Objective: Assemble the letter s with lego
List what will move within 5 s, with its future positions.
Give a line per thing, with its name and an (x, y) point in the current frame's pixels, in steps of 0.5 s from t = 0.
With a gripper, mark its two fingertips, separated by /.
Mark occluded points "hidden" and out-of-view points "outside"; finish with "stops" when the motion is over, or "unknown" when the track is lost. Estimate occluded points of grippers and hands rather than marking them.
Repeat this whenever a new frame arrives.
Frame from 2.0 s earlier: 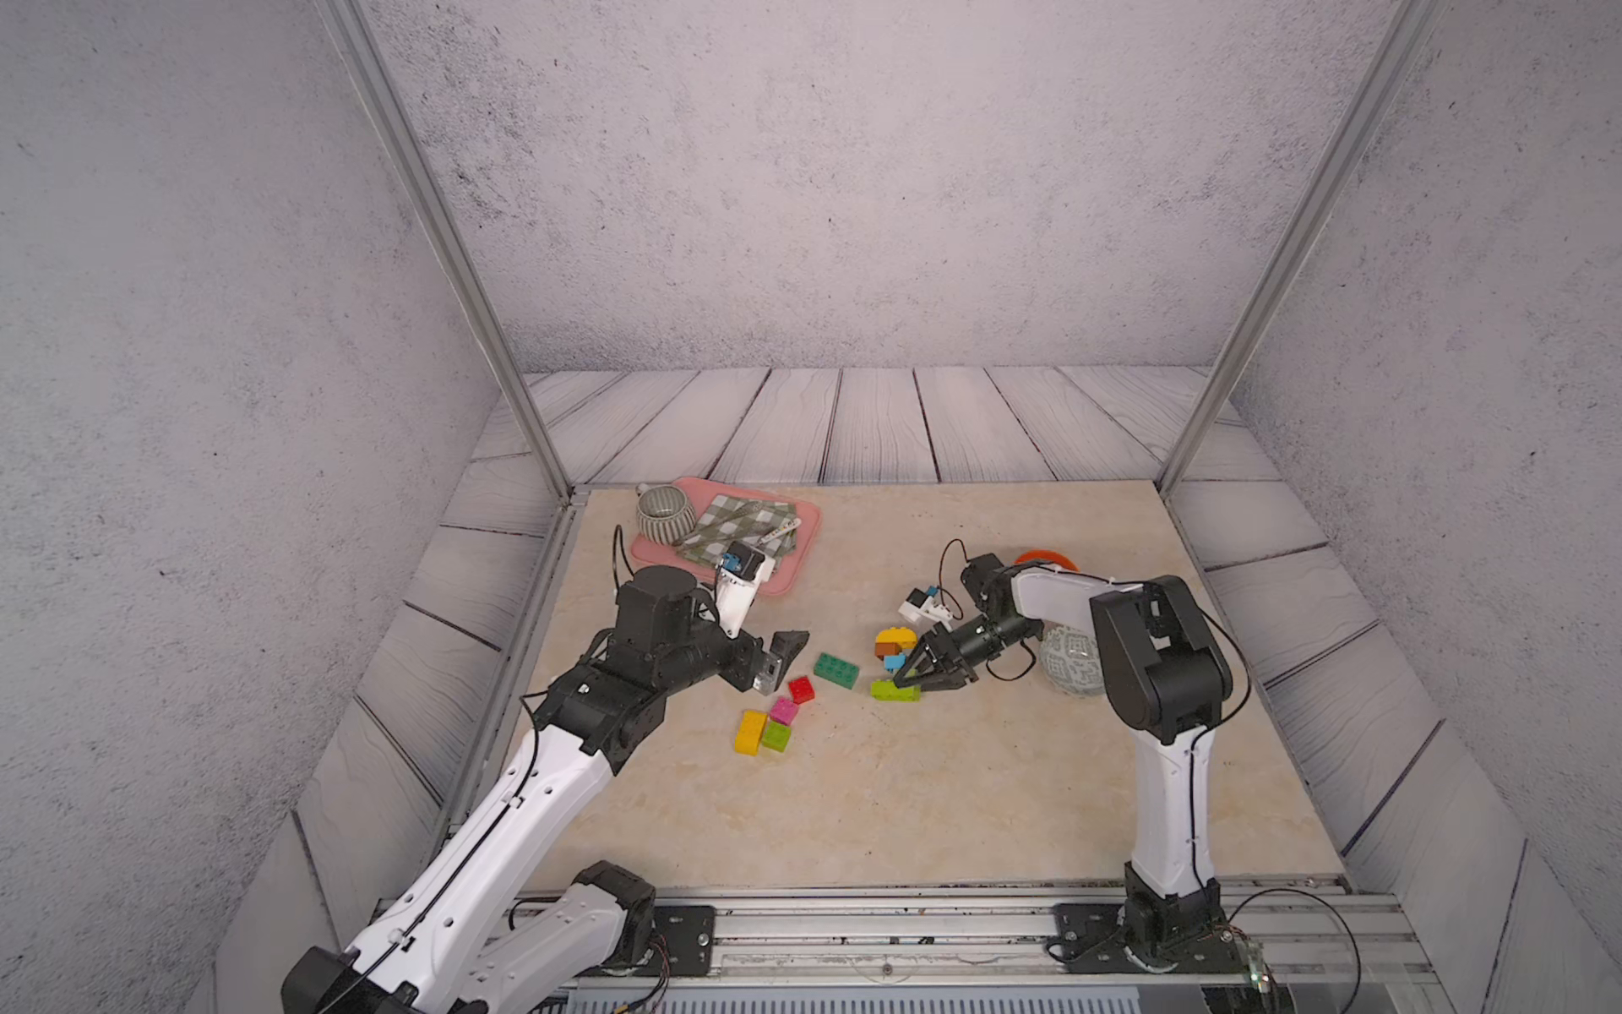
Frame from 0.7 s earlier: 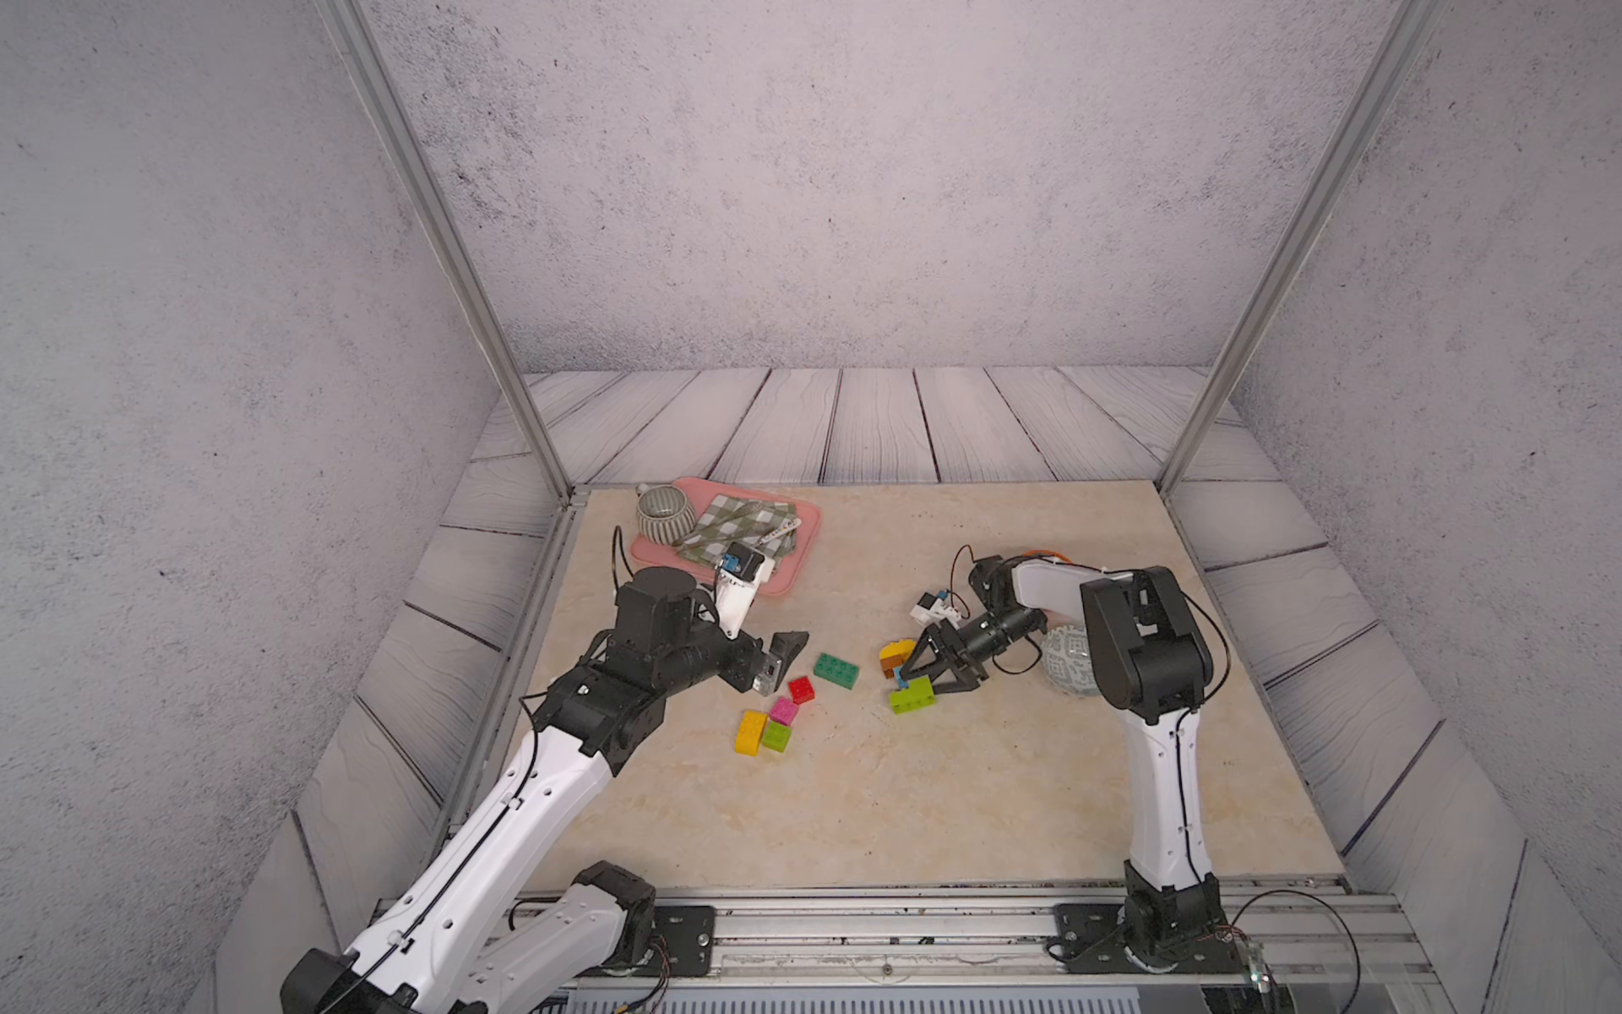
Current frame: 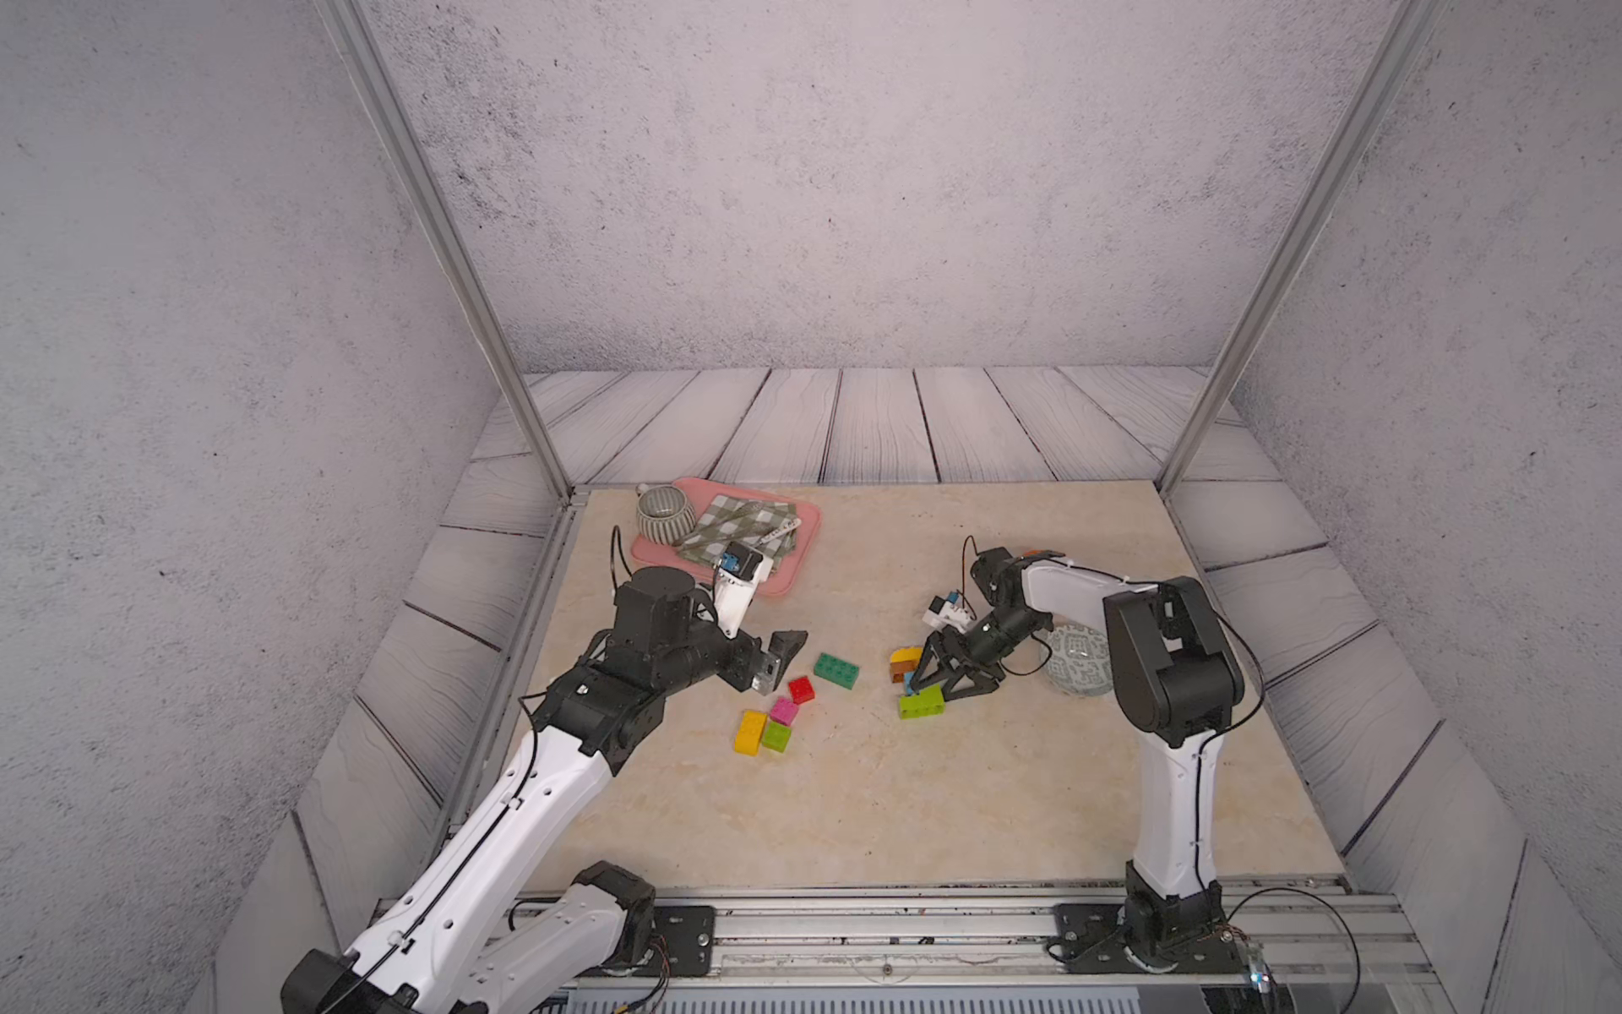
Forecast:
dark green lego brick: (836, 669) (836, 669) (836, 669) (836, 669) (837, 669) (839, 669) (864, 722) (884, 761) stops
robot's left gripper: (749, 601)/(804, 636) (748, 601)/(802, 634) (798, 624)/(846, 650) (799, 651)/(849, 685) (811, 651)/(863, 677) (819, 665)/(858, 676) (831, 705)/(877, 711) (861, 765)/(907, 760) (876, 771)/(922, 766) (870, 768)/(923, 769) (871, 725)/(931, 729)
robot's right gripper: (913, 688)/(942, 700) (947, 652)/(988, 653) (1006, 586)/(1057, 583) (1013, 607)/(1065, 603) (1016, 614)/(1071, 610) (1015, 614)/(1070, 610) (1017, 618)/(1071, 614) (1021, 627)/(1076, 623) (1021, 630)/(1076, 625) (1021, 626)/(1075, 623) (1024, 613)/(1078, 614)

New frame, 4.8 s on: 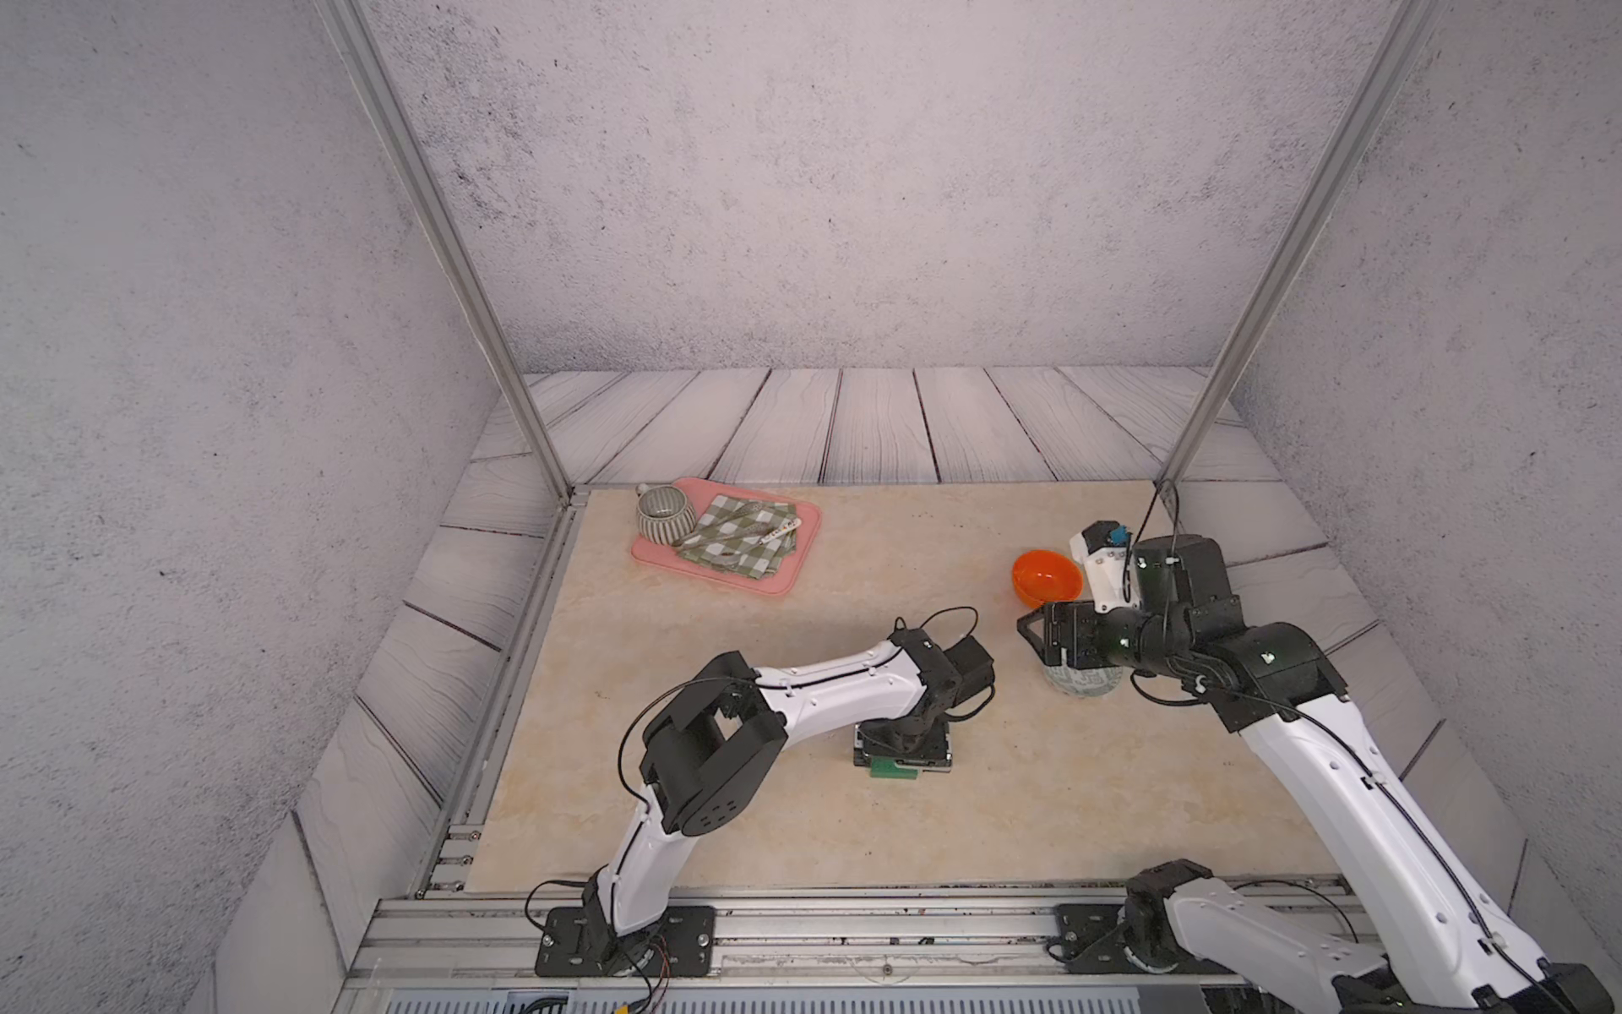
robot's left gripper: (871, 762)/(926, 766) (727, 629)/(790, 616) (611, 658)/(672, 634) (624, 654)/(682, 631) (625, 654)/(683, 631) (630, 652)/(687, 629) (641, 656)/(696, 635) stops
robot's right gripper: (1021, 623)/(1074, 622) (920, 634)/(967, 632) (778, 686)/(820, 667) (781, 691)/(811, 671) (784, 696)/(808, 680) (818, 696)/(832, 680) (925, 788)/(924, 763) (908, 776)/(905, 754) stops

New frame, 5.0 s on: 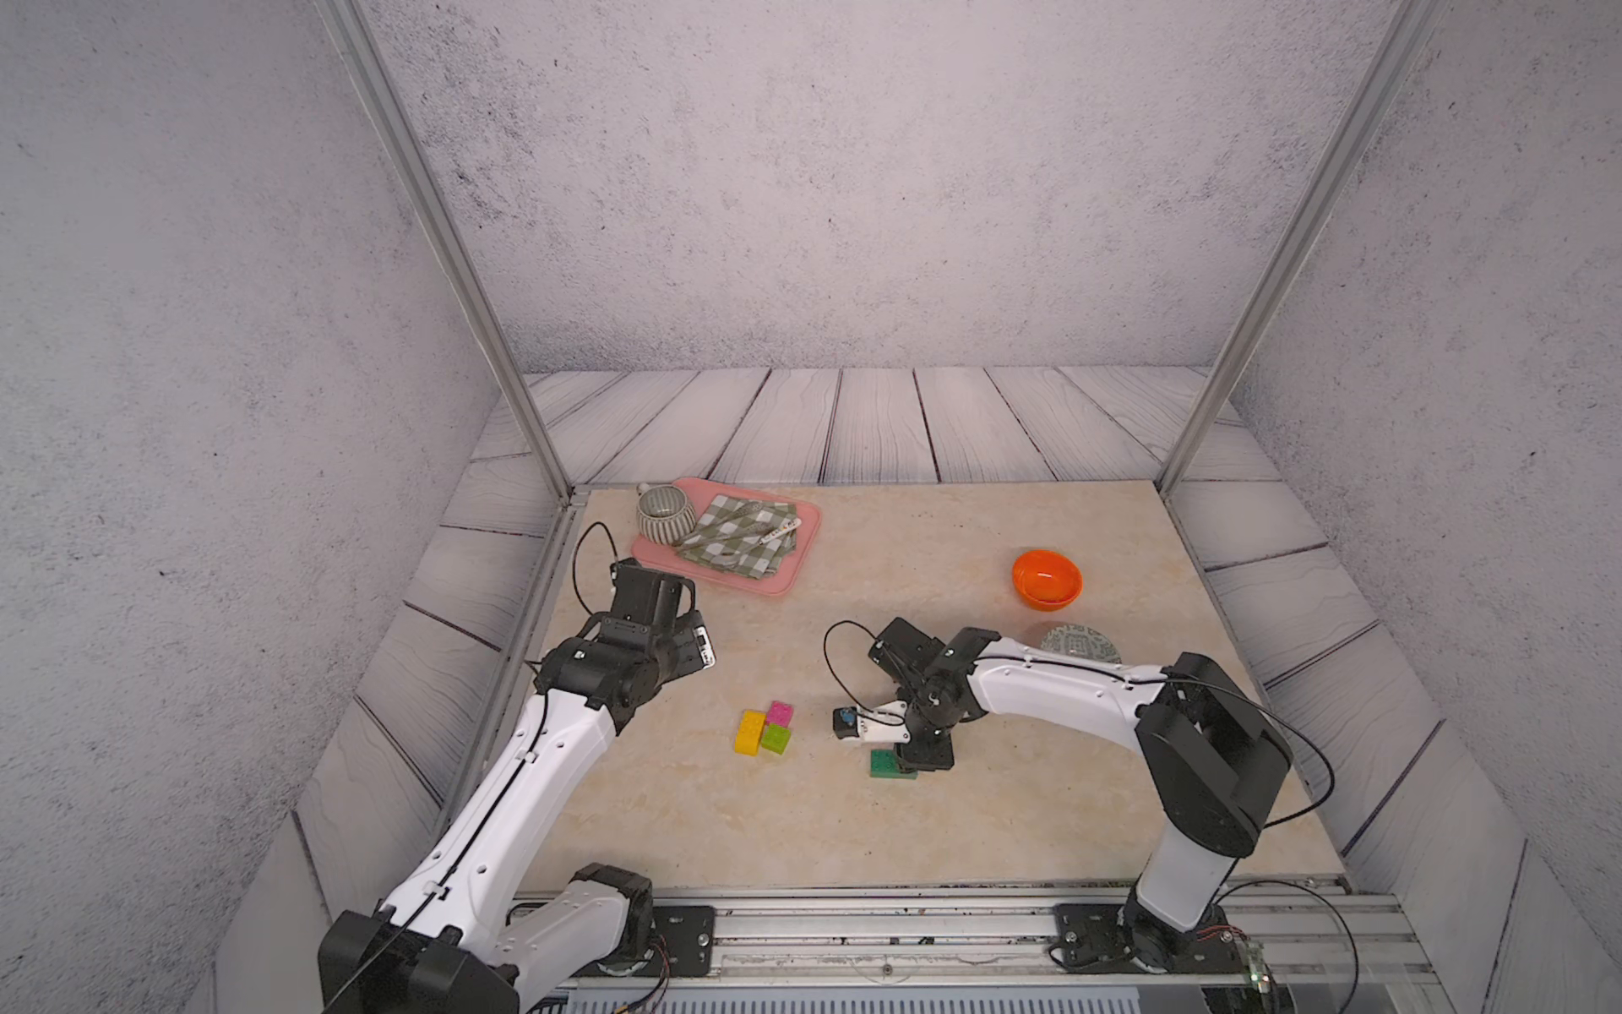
robot's left gripper: (643, 657)/(697, 637) (642, 657)/(697, 637) (642, 657)/(697, 637) (641, 657)/(696, 637) (639, 657)/(694, 638) (638, 656)/(694, 637) (637, 653)/(693, 633) (636, 651)/(693, 631) (656, 651)/(706, 635) (709, 673)/(760, 662) (695, 663)/(749, 651)
robot's right gripper: (903, 769)/(901, 747) (904, 771)/(902, 749) (901, 770)/(900, 748) (898, 772)/(895, 750) (901, 776)/(898, 754) (901, 776)/(899, 754) (899, 769)/(898, 747) (919, 789)/(916, 751) (924, 715)/(941, 663) (914, 763)/(932, 711) (902, 766)/(913, 713)

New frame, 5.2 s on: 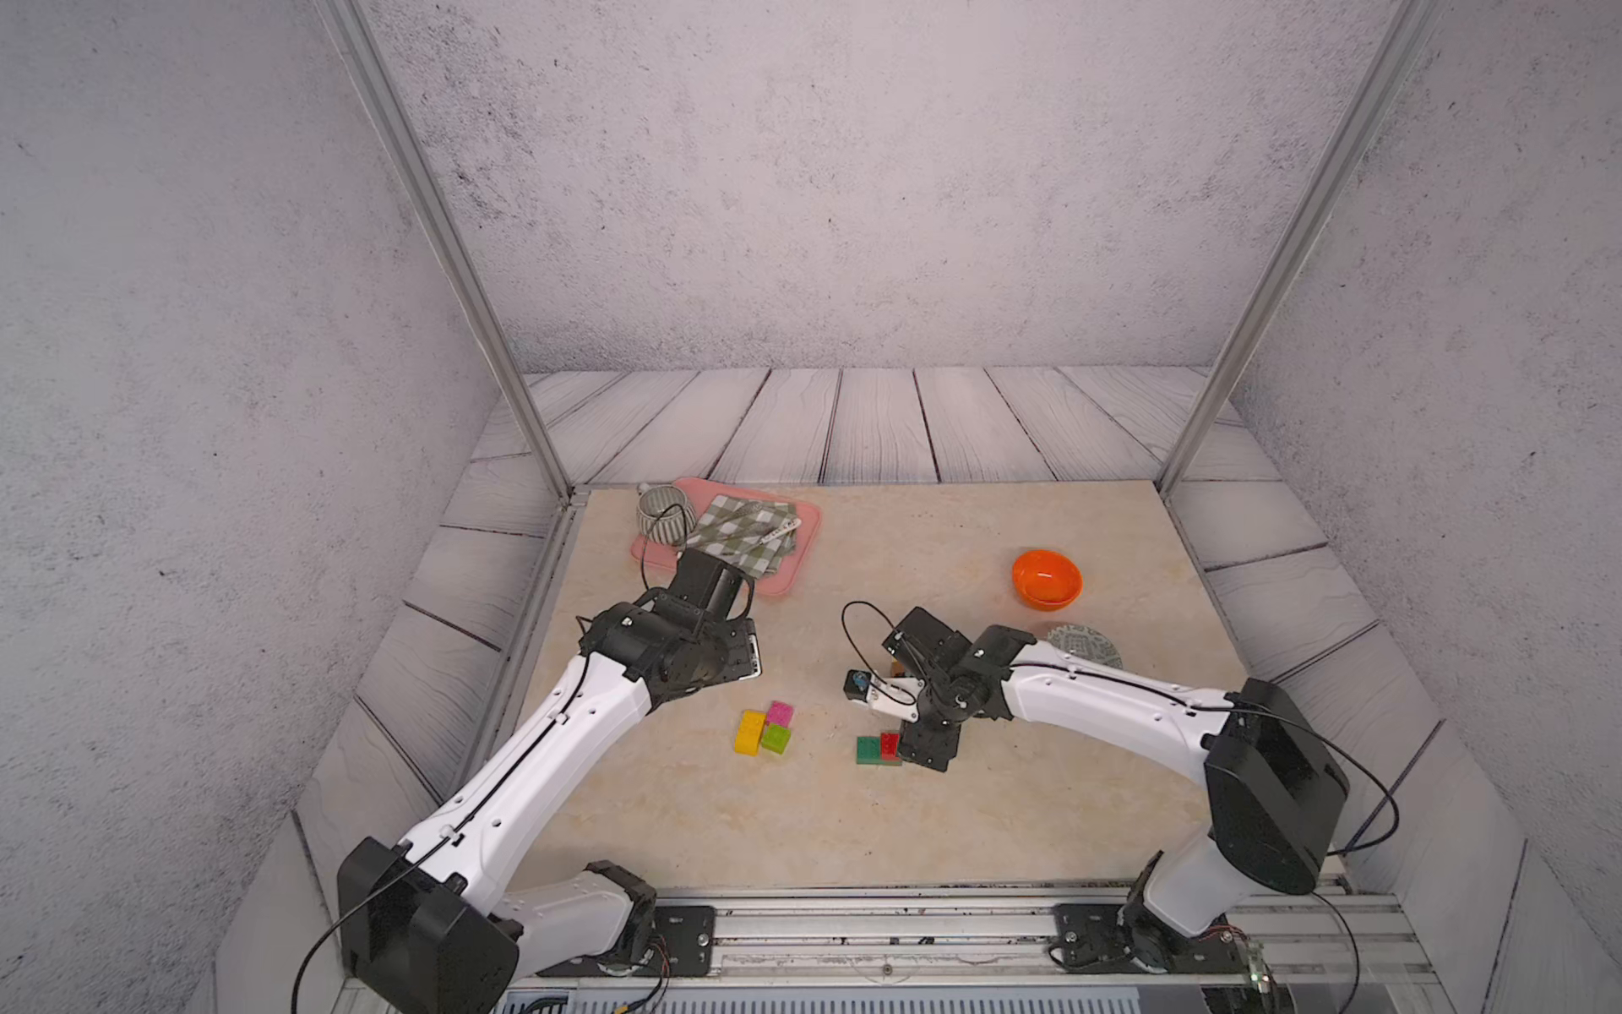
small lime green lego brick: (775, 738) (775, 738) (775, 738) (775, 738) (780, 740) (783, 744) (805, 750) (851, 773) (877, 786) stops
robot's left gripper: (700, 664)/(751, 653) (770, 728)/(808, 731) (769, 728)/(810, 736) (768, 728)/(806, 737) (773, 728)/(804, 734) (767, 737)/(804, 744) (780, 747)/(801, 750) (859, 790)/(882, 793) (863, 788)/(899, 789) (787, 708)/(831, 703) (717, 726)/(757, 726)
robot's right gripper: (906, 757)/(917, 702) (960, 636)/(1007, 597) (1007, 647)/(1059, 618) (1009, 649)/(1060, 622) (1008, 650)/(1060, 622) (1008, 653)/(1060, 626) (1009, 653)/(1060, 626) (1016, 650)/(1069, 623) (1025, 649)/(1080, 623) stops

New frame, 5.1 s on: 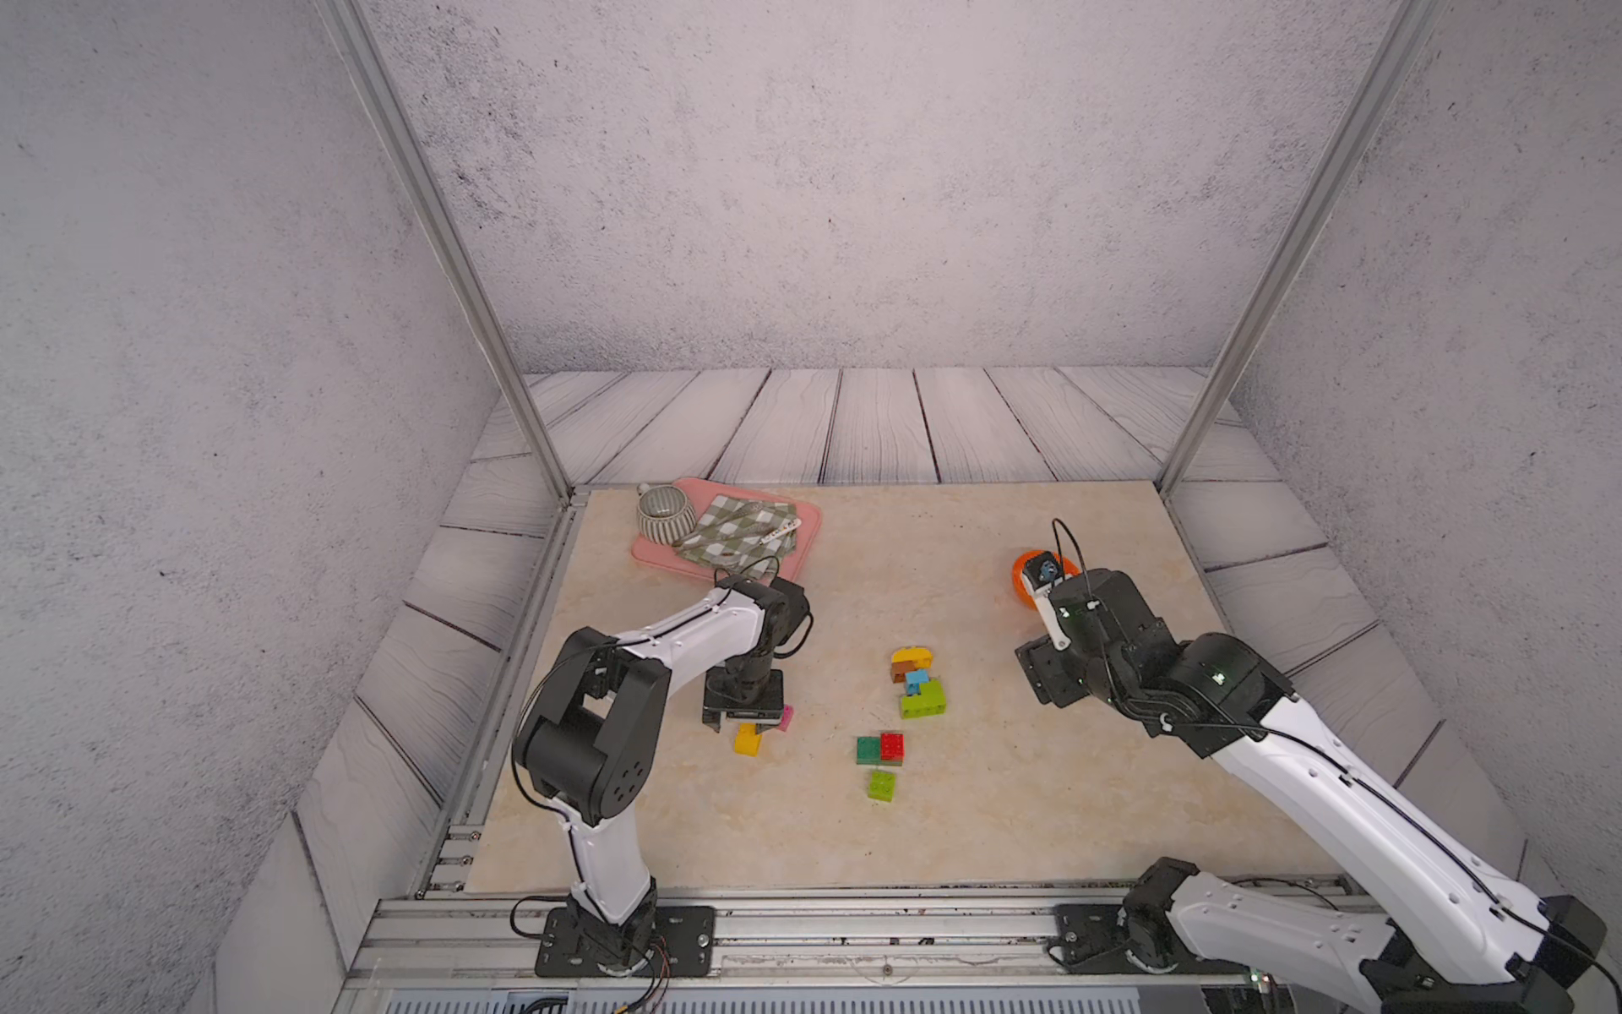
yellow lego brick: (750, 733) (748, 735) (748, 733) (746, 735) (745, 735) (745, 735) (775, 714) (829, 691) (890, 666) (905, 665) (909, 668)
robot's left gripper: (719, 729)/(758, 731) (738, 733)/(764, 738) (732, 718)/(766, 724) (748, 725)/(759, 727) (736, 716)/(766, 721) (731, 730)/(763, 738) (766, 707)/(777, 708) (867, 672)/(877, 669) (898, 655)/(907, 652) stops
robot's right gripper: (1028, 651)/(1082, 625) (1027, 651)/(1082, 625) (1027, 651)/(1082, 625) (1027, 652)/(1081, 625) (1027, 652)/(1081, 625) (1026, 653)/(1081, 626) (1015, 657)/(1069, 630) (922, 687)/(961, 671) (892, 677)/(927, 663) (893, 679)/(914, 668) (896, 672)/(908, 666)

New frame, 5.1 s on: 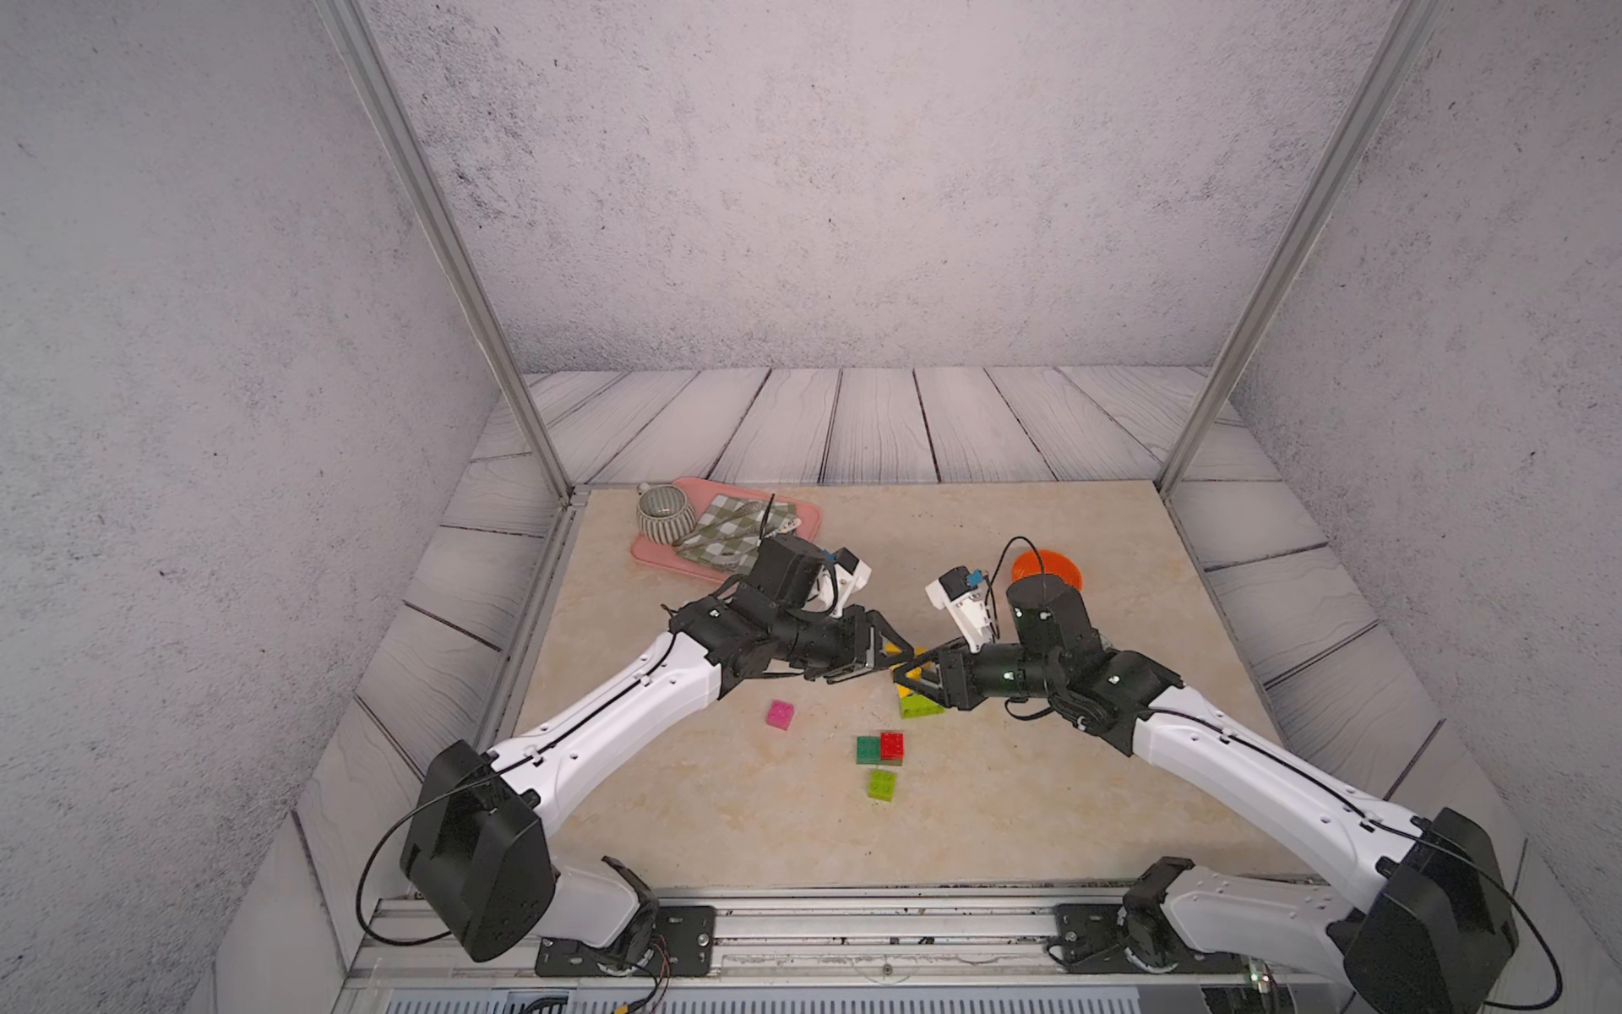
yellow lego brick: (910, 669) (893, 728) (890, 773) (890, 778) (882, 778) (882, 778) (882, 778) (882, 778) (882, 778) hidden hidden
robot's left gripper: (890, 663)/(914, 655) (810, 620)/(861, 605) (733, 631)/(787, 609) stops
robot's right gripper: (896, 673)/(908, 667) (902, 723)/(913, 708) (900, 793)/(906, 770) stops

